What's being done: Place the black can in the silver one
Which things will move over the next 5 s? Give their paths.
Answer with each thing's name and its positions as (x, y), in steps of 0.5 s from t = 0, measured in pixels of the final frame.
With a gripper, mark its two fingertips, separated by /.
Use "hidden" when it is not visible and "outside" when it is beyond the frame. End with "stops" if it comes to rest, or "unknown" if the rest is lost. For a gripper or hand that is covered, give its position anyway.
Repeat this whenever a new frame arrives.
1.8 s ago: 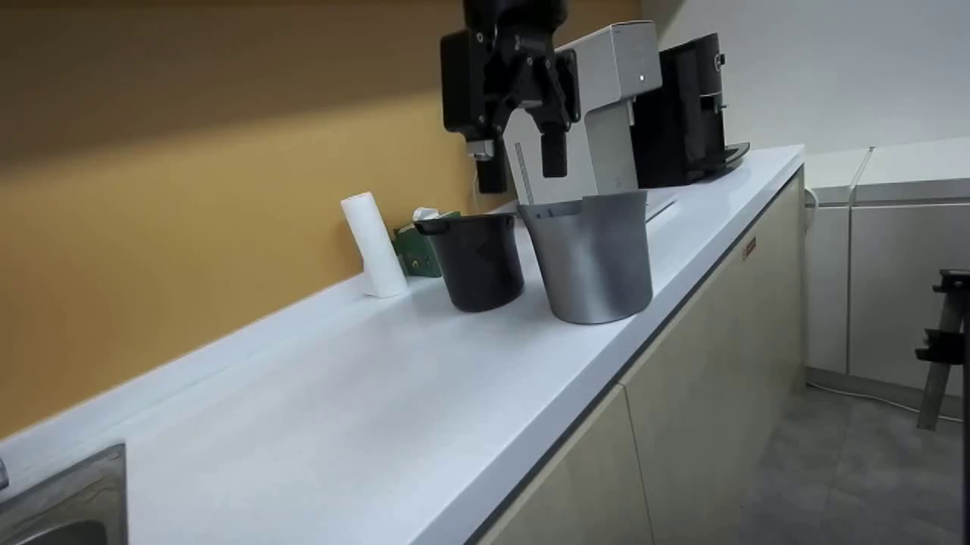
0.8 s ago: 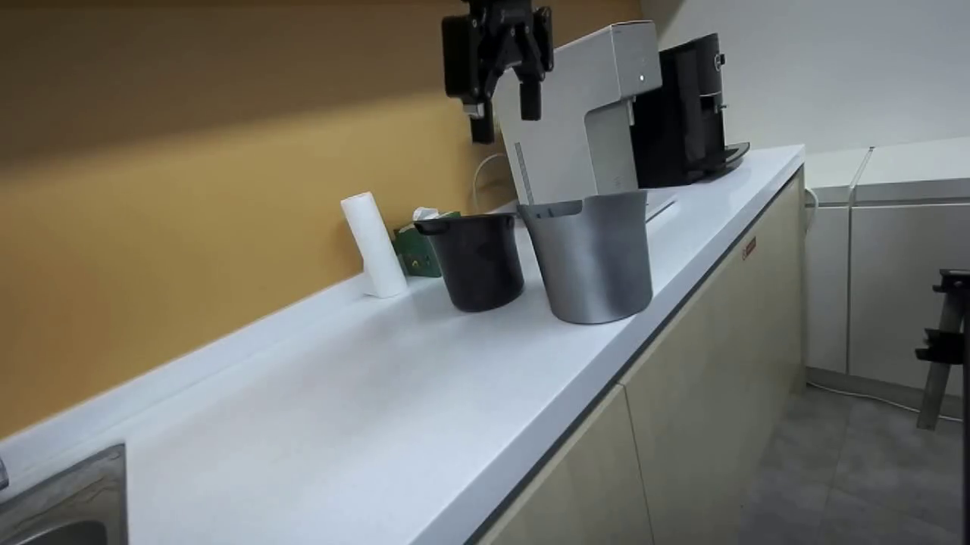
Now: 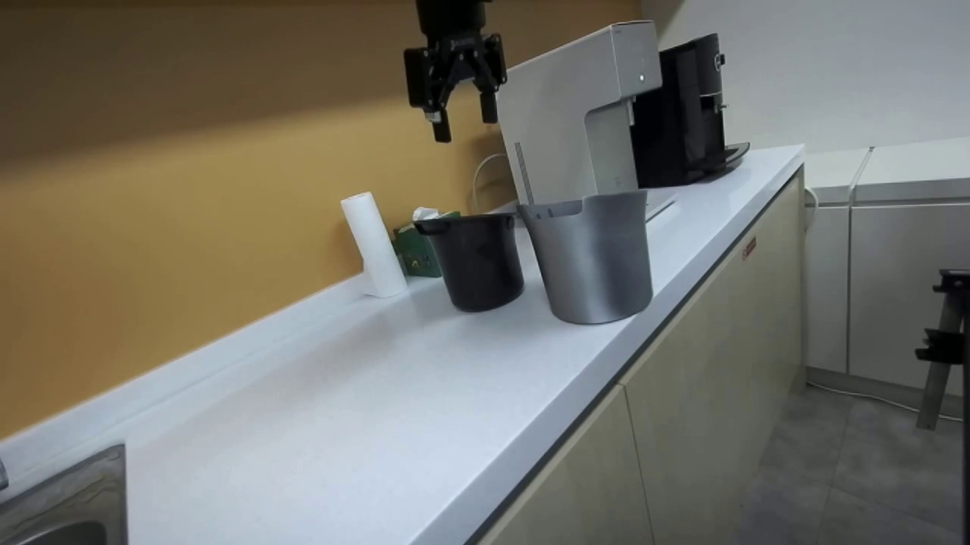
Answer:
black can: (477, 262) (477, 262) (477, 262) (477, 262) (477, 262) (477, 262) (477, 262) (477, 262) (474, 264) (464, 263) (452, 240)
gripper: (487, 124)/(445, 142) (489, 131)/(447, 151) (495, 147)/(453, 169) (486, 175)/(443, 193) (486, 194)/(441, 211) (489, 204)/(446, 219) (494, 213)/(455, 227) (498, 226)/(460, 242) (493, 241)/(468, 251) (484, 248)/(477, 250) (475, 237)/(473, 238)

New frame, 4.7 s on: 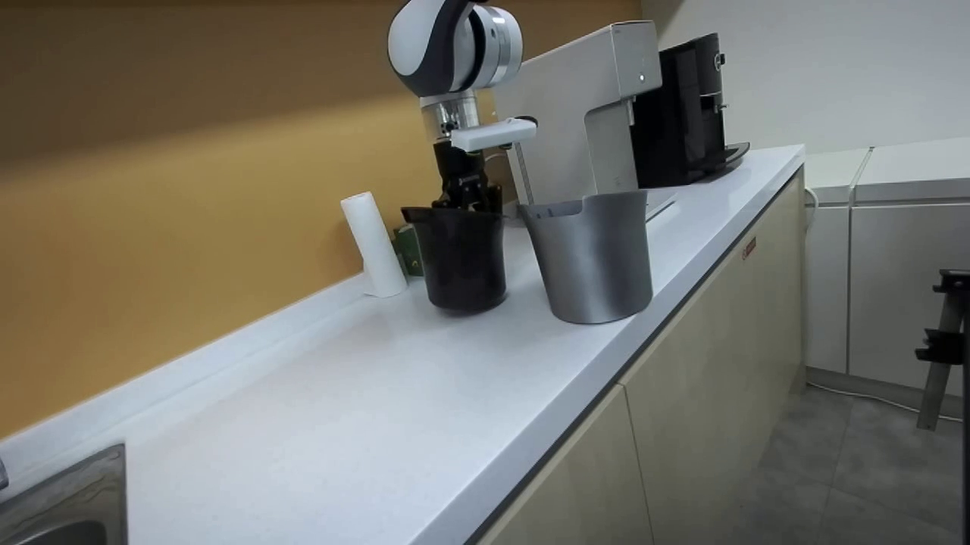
black can: (459, 259) (448, 221) (459, 144) (497, 102) (509, 102) (521, 106) (548, 118) (567, 128) (574, 140) (574, 153) (573, 161)
gripper: (481, 248)/(478, 249) (467, 214)/(465, 215) (479, 132)/(477, 133) (525, 83)/(524, 84) (529, 100)/(527, 101) (541, 109)/(539, 110) (566, 120)/(564, 121) (588, 129)/(587, 130) (594, 141)/(593, 142) (591, 151)/(589, 152) (589, 158)/(587, 159)

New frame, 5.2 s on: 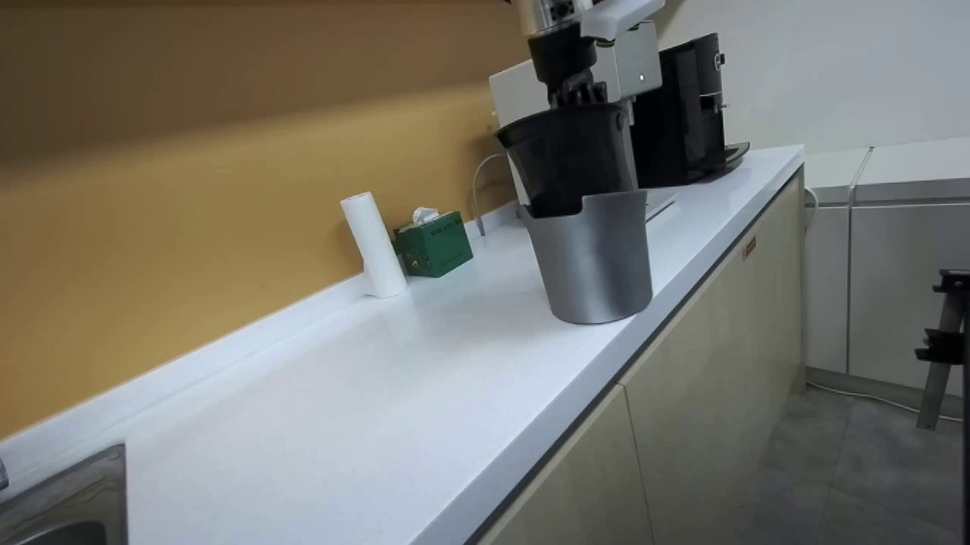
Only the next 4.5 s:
black can: (573, 165) (563, 168) (554, 170) (565, 171) (572, 174) (572, 188) (578, 209) (580, 223) (580, 228) (584, 230)
gripper: (588, 164)/(587, 166) (578, 172)/(577, 174) (565, 179)/(564, 181) (574, 174)/(573, 176) (582, 172)/(581, 174) (577, 181)/(576, 182) (582, 198)/(581, 200) (585, 207)/(584, 209) (582, 211)/(581, 215) (583, 191)/(571, 209)

